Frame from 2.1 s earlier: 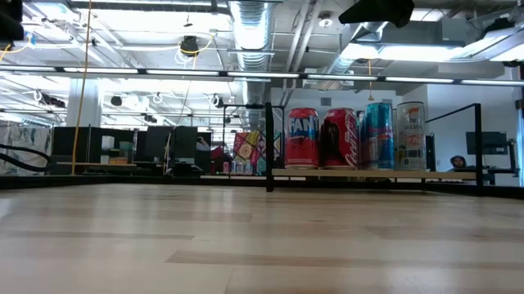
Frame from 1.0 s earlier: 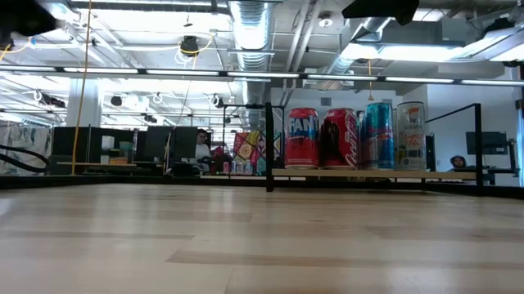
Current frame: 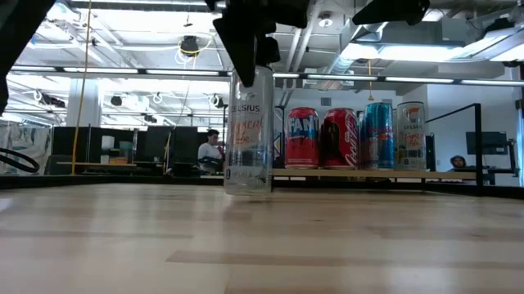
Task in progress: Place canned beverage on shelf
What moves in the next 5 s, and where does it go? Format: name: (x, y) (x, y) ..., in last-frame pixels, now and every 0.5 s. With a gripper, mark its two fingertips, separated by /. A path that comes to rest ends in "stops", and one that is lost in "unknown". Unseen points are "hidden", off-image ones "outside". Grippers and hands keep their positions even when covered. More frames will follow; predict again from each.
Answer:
robot's left gripper: (262, 91)/(253, 79) (260, 97)/(247, 78) (212, 22)/outside (162, 35)/(145, 6) (147, 94)/(131, 79) (145, 100)/(131, 88) (145, 102)/(133, 90) (145, 104)/(134, 92) stops
robot's right gripper: outside/(355, 22) outside/(353, 24) outside/(326, 17) (264, 24)/(288, 48) (230, 47)/(259, 65) (226, 54)/(254, 70) (223, 56)/(255, 71) (235, 69)/(269, 81) (238, 71)/(274, 85) (232, 82)/(268, 96) (237, 84)/(265, 95)

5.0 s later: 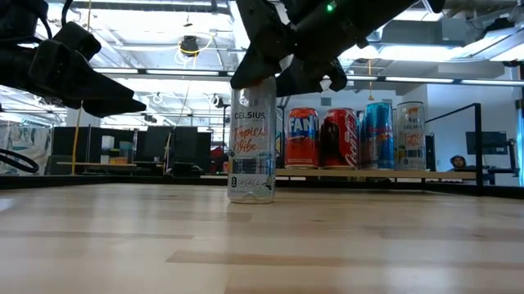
white Celsius can: (252, 136) (341, 86) (420, 93) (425, 106) (429, 118) (433, 128) stops
robot's right gripper: (237, 84)/(265, 95) (309, 40)/(323, 50) (400, 49)/(404, 58) (421, 63)/(429, 69) (419, 84)/(434, 87) (416, 98)/(434, 100) (417, 102)/(435, 103) (412, 102)/(433, 103) (408, 79)/(429, 82) (406, 74)/(413, 85) (451, 122)/(452, 122)

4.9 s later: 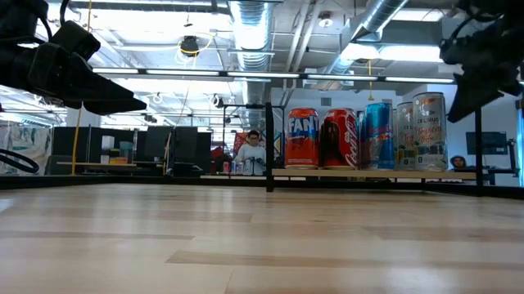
robot's left gripper: (145, 104)/(132, 96) (145, 105)/(132, 96) (145, 105)/(132, 96) (145, 105)/(132, 96) (145, 104)/(132, 96) (146, 102)/(132, 98) (146, 100)/(133, 84) (144, 110)/(140, 90) (146, 101)/(143, 84) (145, 105)/(142, 90) (144, 108)/(141, 94)
robot's right gripper: (448, 119)/(449, 119) (444, 123)/(445, 123) (443, 123)/(444, 123) (441, 126)/(442, 127) (427, 77)/(427, 77) (406, 31)/(406, 31) (406, 49)/(405, 50) (414, 86)/(414, 86) (415, 96)/(414, 96) (414, 101)/(413, 101) (414, 101)/(413, 102)

